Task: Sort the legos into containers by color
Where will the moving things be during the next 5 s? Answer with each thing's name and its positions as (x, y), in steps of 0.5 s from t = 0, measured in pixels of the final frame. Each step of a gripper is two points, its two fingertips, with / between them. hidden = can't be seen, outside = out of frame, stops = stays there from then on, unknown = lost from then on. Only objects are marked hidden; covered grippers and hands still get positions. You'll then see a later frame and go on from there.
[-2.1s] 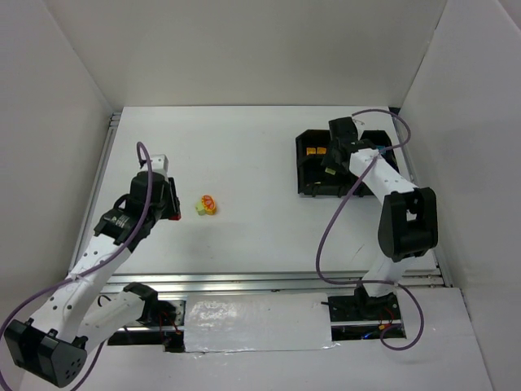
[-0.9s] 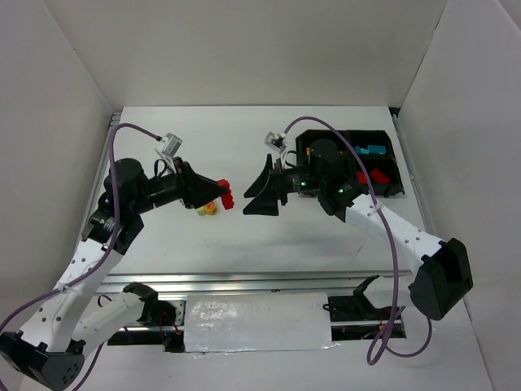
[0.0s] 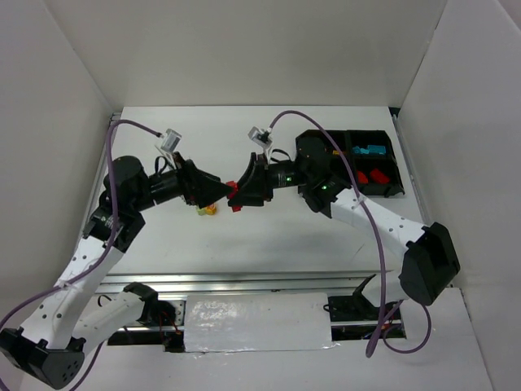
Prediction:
red lego brick: (234, 196) (356, 156) (379, 159) (383, 171) stops
rounded yellow lego with orange print: (208, 204) (208, 204) (208, 204) (208, 204) (208, 204) (208, 204) (208, 204) (212, 205) (232, 206) (235, 201) (235, 201)
light green lego brick: (200, 209) (200, 209) (200, 209) (200, 209) (200, 209) (200, 209) (200, 209) (204, 208) (222, 207) stops
robot's left gripper: (219, 179)/(232, 187) (171, 192)/(200, 187) (164, 197)/(194, 194) (165, 198)/(194, 195) (139, 201)/(169, 190) (126, 203)/(155, 188) (134, 198)/(163, 186) (137, 198)/(167, 185) (184, 196)/(207, 188) (220, 199)/(231, 192) (225, 199)/(230, 196)
robot's right gripper: (228, 200)/(228, 194) (359, 148)/(367, 154) (381, 151)/(389, 158) (374, 150)/(392, 167) (254, 153)/(280, 153) (199, 210)/(221, 199) (197, 207)/(218, 196) (197, 210)/(212, 202) (222, 206)/(238, 197) stops

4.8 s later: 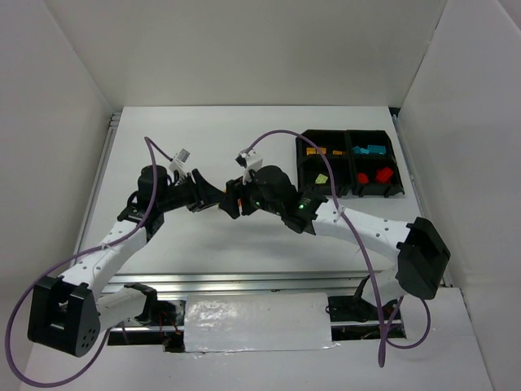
rounded yellow lego with orange print: (234, 201) (236, 201) (240, 206) (247, 206) (264, 193) (289, 175) (323, 151) (332, 147) stops
light green lego brick: (222, 203) (226, 206) (229, 212) (231, 218) (230, 219) (228, 220) (225, 221) (229, 210) (262, 196) (311, 183) (333, 181)
robot's left gripper: (224, 200)/(230, 196) (228, 198)/(233, 198) (234, 201)/(235, 206) (236, 205)/(237, 211) (239, 206)/(240, 211) (233, 207)/(235, 213) (227, 209)/(231, 215) (229, 205)/(233, 210) (269, 170)/(276, 171) (327, 170)/(336, 172) (319, 164)/(339, 170)
robot's right gripper: (220, 204)/(235, 195) (230, 199)/(246, 188) (252, 197)/(256, 188) (241, 212)/(241, 205) (249, 210)/(248, 206) (286, 148)/(292, 150) (334, 133)/(342, 138) (329, 133)/(349, 145) (341, 156)/(362, 174) (358, 185)/(377, 201) (346, 198)/(367, 211)

